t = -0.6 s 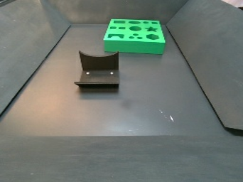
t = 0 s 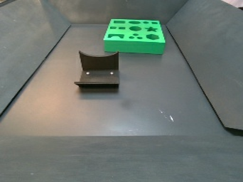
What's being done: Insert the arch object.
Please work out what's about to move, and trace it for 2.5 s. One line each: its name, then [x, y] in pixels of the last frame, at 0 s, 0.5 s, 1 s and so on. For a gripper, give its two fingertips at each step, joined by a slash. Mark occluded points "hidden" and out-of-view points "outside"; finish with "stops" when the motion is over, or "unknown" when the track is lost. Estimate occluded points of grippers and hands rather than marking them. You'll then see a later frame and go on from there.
green arch object: hidden [116, 5] [115, 18] [115, 22] [115, 22] [117, 23]
robot gripper: outside [107, 2]/[125, 2] [105, 16]/[124, 17] [106, 20]/[125, 21] [106, 20]/[125, 21] [107, 20]/[126, 22]

